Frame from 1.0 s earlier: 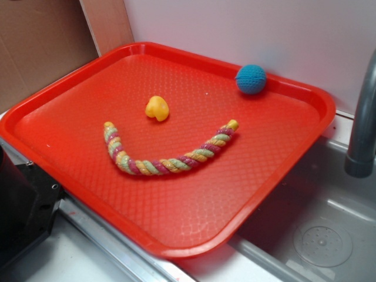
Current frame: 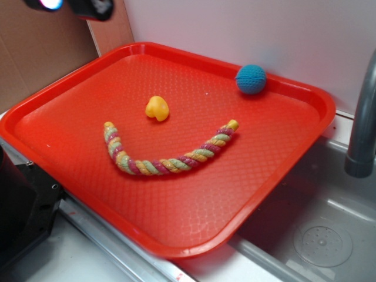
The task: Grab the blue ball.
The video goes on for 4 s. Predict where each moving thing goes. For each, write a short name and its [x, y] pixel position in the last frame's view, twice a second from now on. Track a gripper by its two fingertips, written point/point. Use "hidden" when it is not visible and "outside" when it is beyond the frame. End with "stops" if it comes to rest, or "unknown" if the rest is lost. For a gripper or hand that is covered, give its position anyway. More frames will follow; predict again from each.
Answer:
blue crocheted ball: [251, 79] [251, 79] [251, 79] [252, 81] [255, 83] [257, 85] [256, 85] [209, 45] [143, 11]
robot's right gripper: [61, 11]/[102, 17] [136, 35]/[178, 39] [187, 56]/[228, 61] [211, 69]/[251, 77] [226, 81]/[265, 91] [237, 84]/[260, 90] [237, 84]/[253, 89] [199, 46]/[214, 50] [129, 12]/[145, 14]

